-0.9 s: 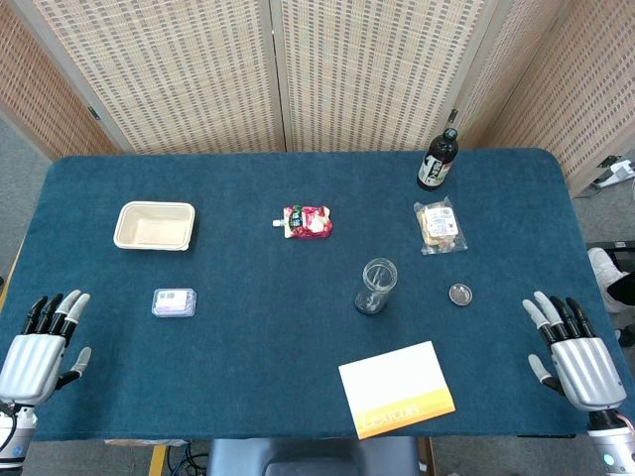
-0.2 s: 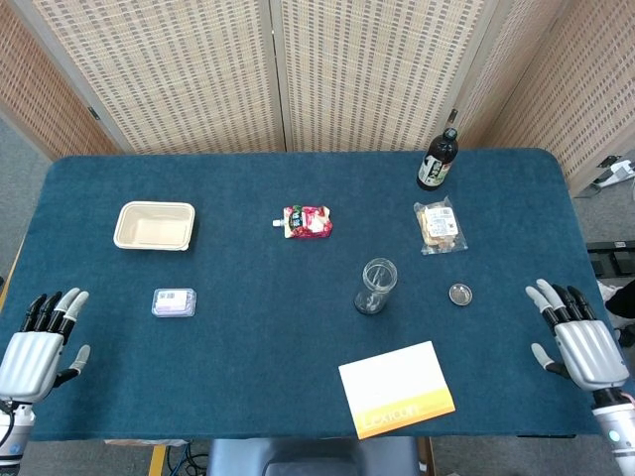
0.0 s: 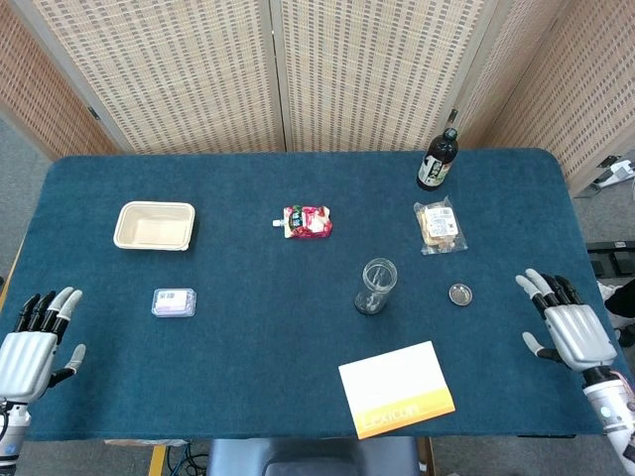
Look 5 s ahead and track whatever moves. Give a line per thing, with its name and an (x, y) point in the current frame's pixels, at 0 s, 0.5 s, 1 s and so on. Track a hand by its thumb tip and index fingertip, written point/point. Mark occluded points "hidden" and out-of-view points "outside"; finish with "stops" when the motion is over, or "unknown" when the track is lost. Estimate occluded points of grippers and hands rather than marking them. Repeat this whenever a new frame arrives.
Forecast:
small round metal strainer: (460, 295) (460, 295) (460, 295) (460, 295) (460, 295) (460, 295) (460, 295) (461, 294) (457, 288) (434, 270) (402, 255)
left hand: (81, 347)/(79, 293) (76, 345)/(73, 291) (71, 345)/(65, 290) (68, 344)/(61, 289) (66, 344)/(58, 288) (64, 343)/(55, 288) stops
right hand: (526, 335)/(518, 278) (509, 301)/(501, 267) (495, 296)/(488, 269) (480, 298)/(474, 279) (469, 295)/(465, 284) (466, 296)/(462, 288) (463, 297)/(460, 291) (462, 296)/(460, 291) (458, 290)/(456, 284) (437, 272)/(433, 266) (405, 256)/(400, 248)

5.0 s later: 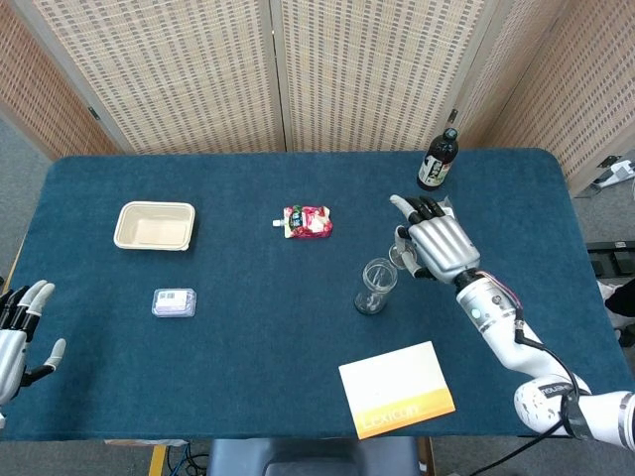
small round metal strainer: (402, 255) (380, 262) (379, 270) stops
left hand: (62, 341)/(53, 286) (56, 342)/(45, 287) (55, 344)/(44, 288) (54, 344)/(42, 287) (52, 343)/(40, 287) (54, 342)/(43, 286) (55, 342)/(44, 286) (53, 342)/(42, 286) (54, 342)/(44, 286) (62, 343)/(53, 287) (77, 342)/(74, 287)
right hand: (405, 256)/(400, 248) (383, 263)/(377, 255) (382, 269)/(376, 262) (383, 271)/(378, 264) (391, 274)/(375, 249) (406, 288)/(382, 251) (409, 305)/(383, 267) (403, 314)/(379, 277) (400, 312)/(374, 275) (450, 301)/(434, 245) (550, 338)/(554, 280)

